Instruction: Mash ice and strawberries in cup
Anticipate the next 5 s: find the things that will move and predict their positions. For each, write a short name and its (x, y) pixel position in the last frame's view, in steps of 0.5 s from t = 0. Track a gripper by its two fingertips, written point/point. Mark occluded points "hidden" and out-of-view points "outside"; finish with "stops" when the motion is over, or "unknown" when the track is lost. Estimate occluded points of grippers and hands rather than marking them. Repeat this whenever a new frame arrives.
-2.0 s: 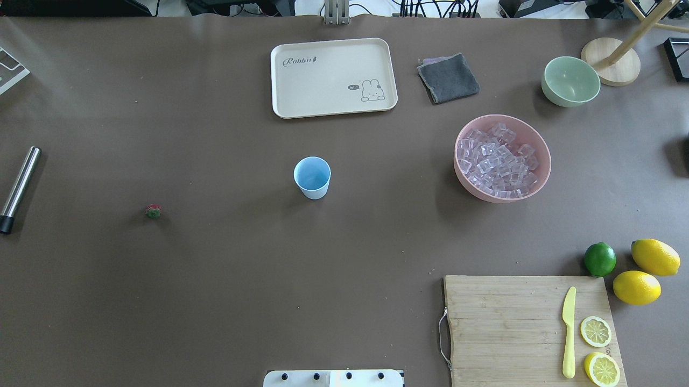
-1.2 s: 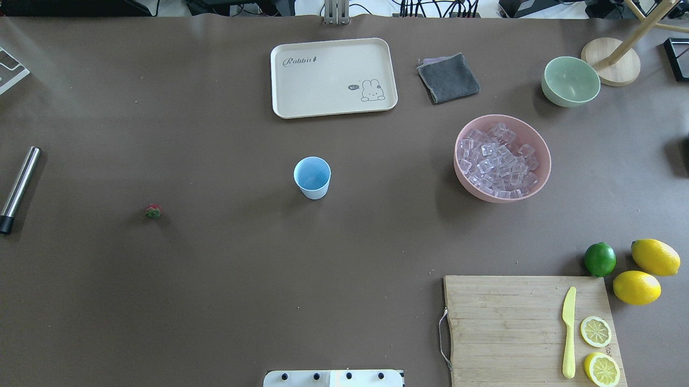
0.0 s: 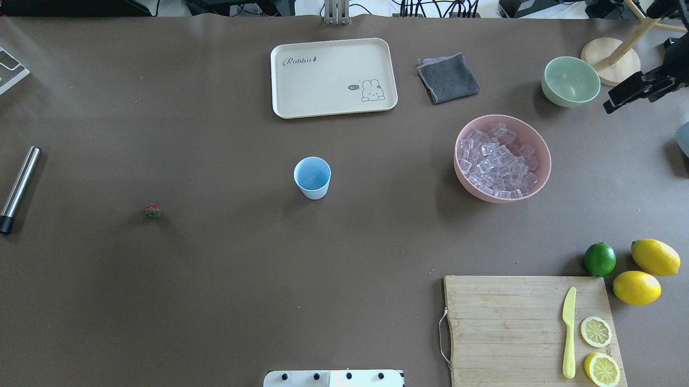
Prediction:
clear ice cube: (503, 159) (503, 159) (503, 159) (503, 159) (503, 159) (503, 159) (504, 160) (505, 157) (491, 127) (412, 130) hidden
robot's right gripper: (608, 109)/(648, 98) (543, 122)/(579, 109) (515, 142)/(545, 127) (509, 155)/(533, 141) (504, 159)/(526, 147) (504, 161)/(521, 150) (505, 161)/(518, 152) (507, 156)/(516, 151) (490, 124)/(500, 120) (404, 128)/(415, 126) (317, 142)/(328, 142)

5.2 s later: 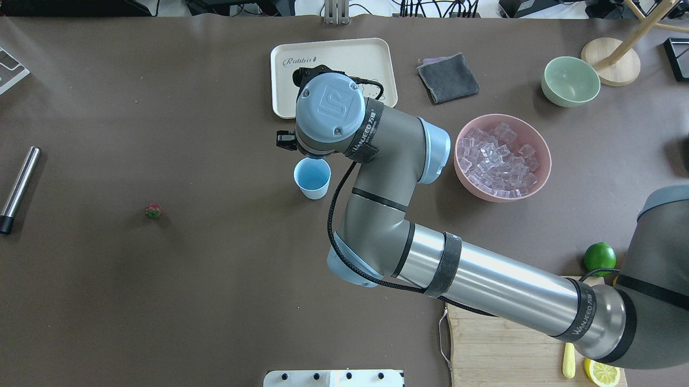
robot's right gripper: (306, 147)/(317, 147) (302, 157)/(312, 158) (302, 163)/(321, 164) (339, 155)/(381, 155) (436, 120)/(477, 117) (460, 125)/(499, 118) (476, 134)/(511, 119) (476, 144)/(505, 130) (479, 146)/(499, 137) stops

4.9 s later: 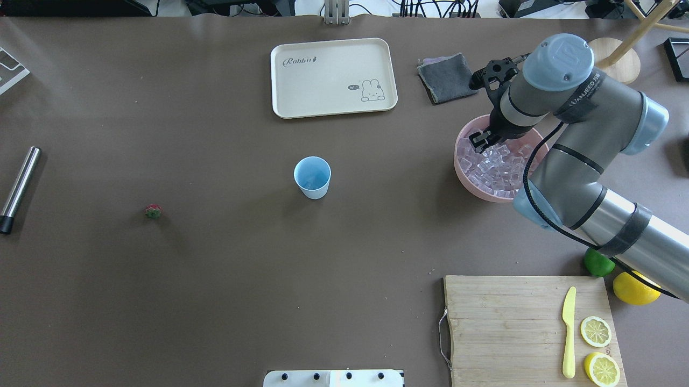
clear ice cube: (486, 149) (484, 150) (484, 151) (484, 141) (424, 140) hidden hidden hidden (311, 181) stops
robot's right gripper: (479, 149)/(497, 140) (478, 152)/(494, 144) (484, 152)/(494, 147) (482, 141)/(492, 136) (420, 137)/(432, 134) (336, 151)/(349, 150) (309, 170)/(322, 169) (305, 165)/(318, 165) (300, 162)/(328, 160) (327, 154)/(369, 149) (417, 134)/(459, 128)

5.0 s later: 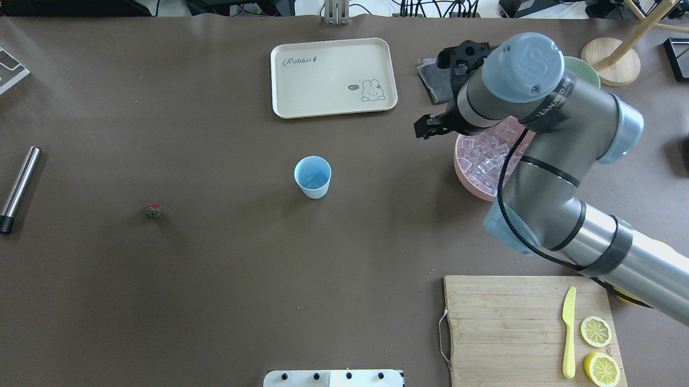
robot's right gripper: (423, 134)/(465, 127) (488, 143)/(526, 133) (493, 150)/(529, 140) (488, 156)/(521, 146) (488, 155)/(513, 148) (493, 149)/(502, 146) (497, 147)/(499, 147) (487, 146)/(516, 137) (486, 147)/(515, 138) (486, 150)/(511, 142) (494, 146)/(504, 143)

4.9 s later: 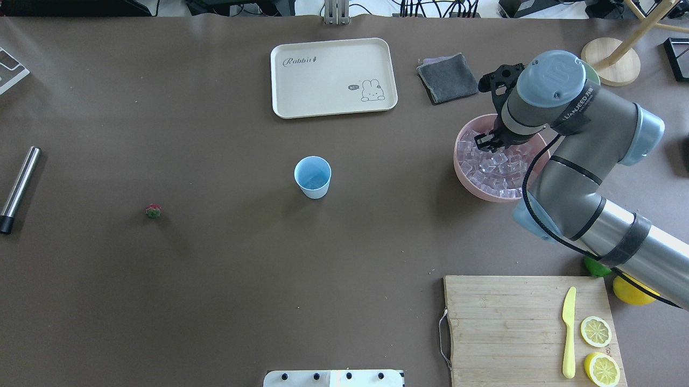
clear ice cube: (489, 152) (486, 141) (446, 127) (346, 133) hidden (314, 176) stops
robot's left gripper: outside outside outside outside outside outside outside outside (3, 110)/(45, 114) (49, 140)/(88, 144) (63, 149)/(102, 154)
robot's right gripper: (493, 147)/(504, 144) (492, 138)/(502, 135) (444, 123)/(454, 121) (343, 129)/(354, 128) (305, 157)/(316, 156) (304, 163)/(315, 163) (322, 152)/(354, 149) (403, 143)/(445, 138) (528, 134)/(569, 123) (677, 132)/outside outside

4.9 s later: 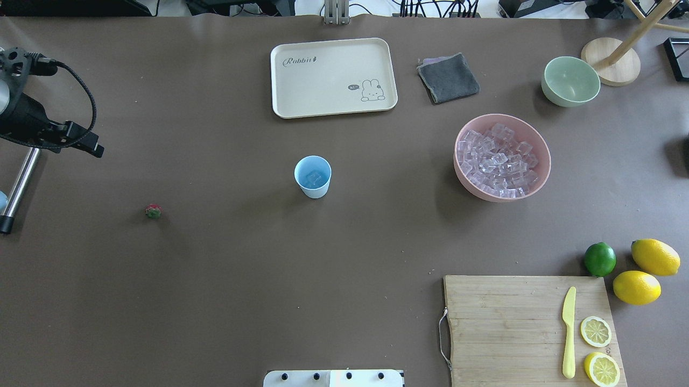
small red strawberry: (154, 212) (154, 212) (154, 212) (154, 212) (154, 212) (154, 212) (154, 212) (154, 212) (154, 211) (160, 203) (209, 160)
robot's left gripper: (62, 148)/(100, 153) (69, 153)/(108, 158) (100, 171)/(137, 177) (119, 183)/(155, 190) (120, 182)/(156, 190) (120, 184)/(156, 191) (129, 194)/(162, 203) (135, 202)/(166, 211) (148, 207)/(164, 212) (158, 196)/(171, 200) (219, 151)/(233, 153)

